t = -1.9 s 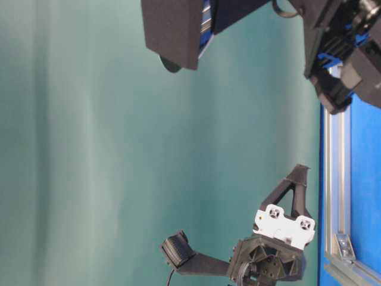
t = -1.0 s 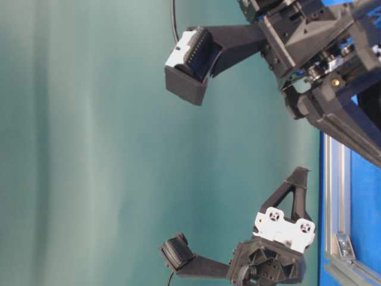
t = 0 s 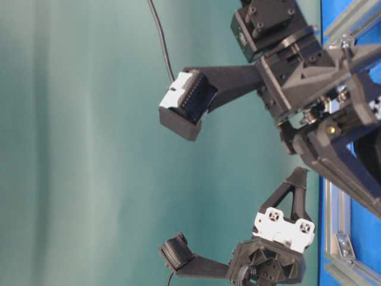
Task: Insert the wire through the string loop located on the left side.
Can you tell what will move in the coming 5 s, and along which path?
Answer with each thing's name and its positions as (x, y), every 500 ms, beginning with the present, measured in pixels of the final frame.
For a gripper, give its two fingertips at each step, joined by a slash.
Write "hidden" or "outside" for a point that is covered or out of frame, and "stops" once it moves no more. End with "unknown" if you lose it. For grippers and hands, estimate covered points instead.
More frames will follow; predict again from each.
left gripper: (305, 169)/(301, 167) (305, 169)/(301, 167) (305, 169)/(301, 167) (305, 169)/(301, 167) (305, 169)/(301, 167) (306, 170)/(302, 169) (307, 193)/(303, 191) (307, 231)/(303, 229) (307, 255)/(302, 253) outside outside

